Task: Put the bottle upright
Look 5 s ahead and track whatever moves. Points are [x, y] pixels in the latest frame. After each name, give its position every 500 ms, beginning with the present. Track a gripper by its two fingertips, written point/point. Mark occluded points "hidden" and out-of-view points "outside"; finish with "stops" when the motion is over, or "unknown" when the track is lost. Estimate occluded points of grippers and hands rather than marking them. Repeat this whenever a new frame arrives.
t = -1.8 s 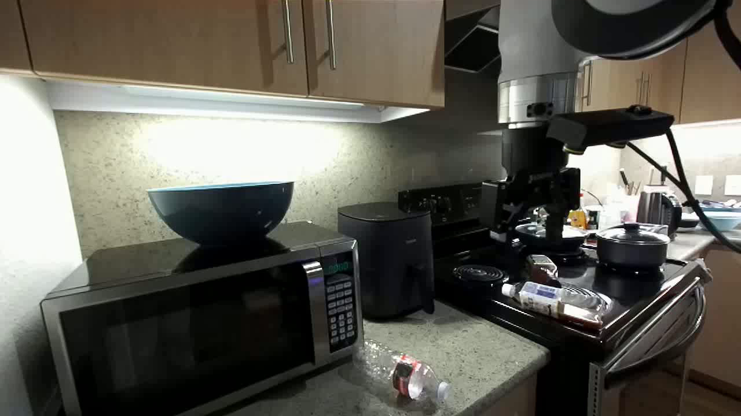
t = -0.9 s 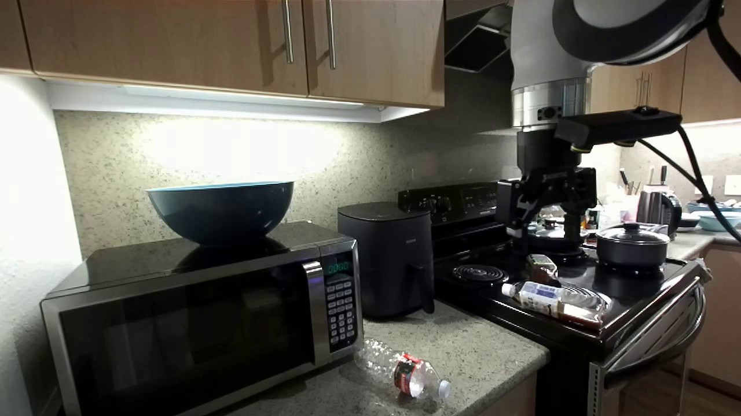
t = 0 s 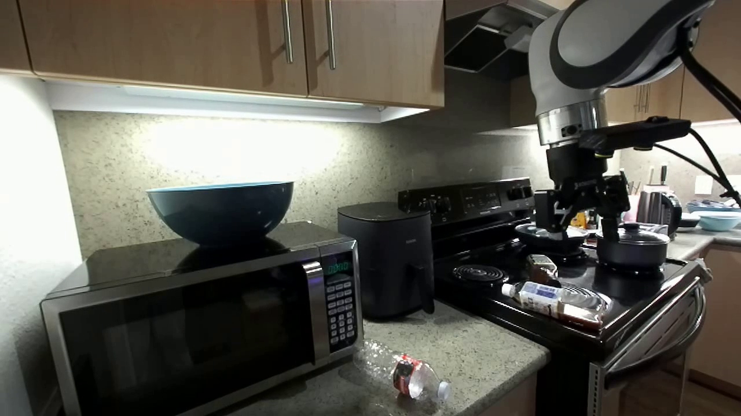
gripper: [611, 242]/[566, 254] [608, 244]/[580, 258] [586, 240]/[566, 254] [583, 241]/[563, 254] [559, 241]/[547, 257] [547, 240]/[538, 257] [537, 244]/[525, 262] [523, 259]/[511, 280] [520, 266]/[509, 287] [526, 294]/[518, 315] [529, 301]/[523, 318]

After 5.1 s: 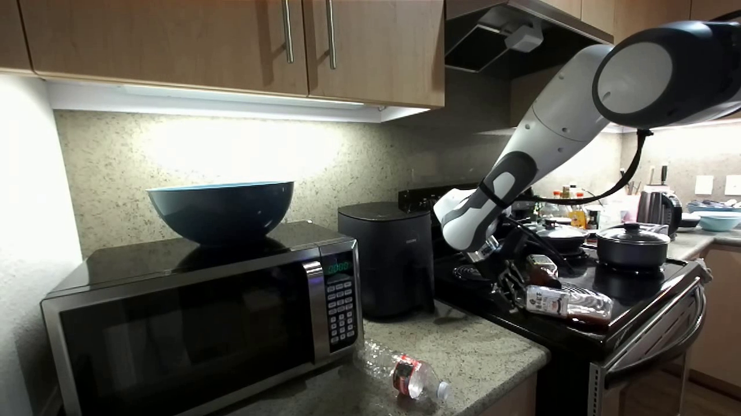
clear bottle with brown liquid and white cap: [565, 304] [567, 307] [568, 305] [569, 303] [570, 303] [573, 304] [576, 306] [580, 306] [572, 301] [536, 273] [523, 267]
gripper: [528, 303]/[523, 317] [525, 308]/[522, 315] [530, 275]/[524, 291] [529, 258]/[522, 277] [523, 278]/[517, 296] [531, 293]/[528, 301] [533, 296]/[529, 309] [531, 303]/[528, 310] [527, 299]/[525, 306] [493, 257]/[490, 265] [485, 248]/[482, 257]

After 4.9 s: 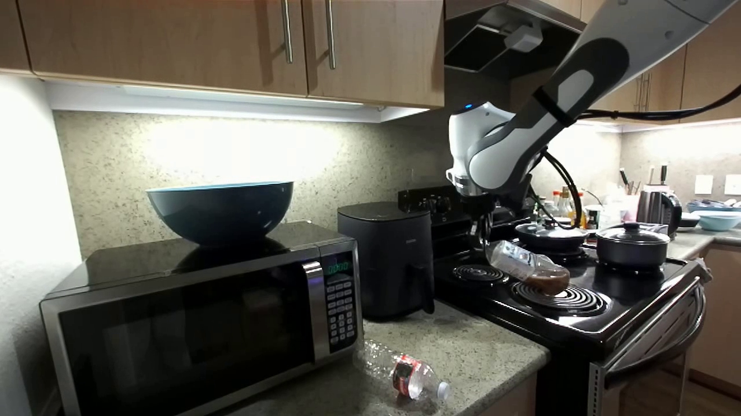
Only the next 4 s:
clear bottle with brown liquid and white cap: [526, 267] [504, 267] [484, 274] [466, 283] [448, 292] [434, 301] [443, 301] stops
gripper: [485, 247]/[482, 256] [466, 248]/[464, 257] [452, 254]/[452, 263] [424, 255]/[424, 264] [397, 260]/[398, 266] [414, 267]/[414, 272] [418, 265]/[419, 269] [423, 266]/[424, 273] [421, 246]/[418, 261]

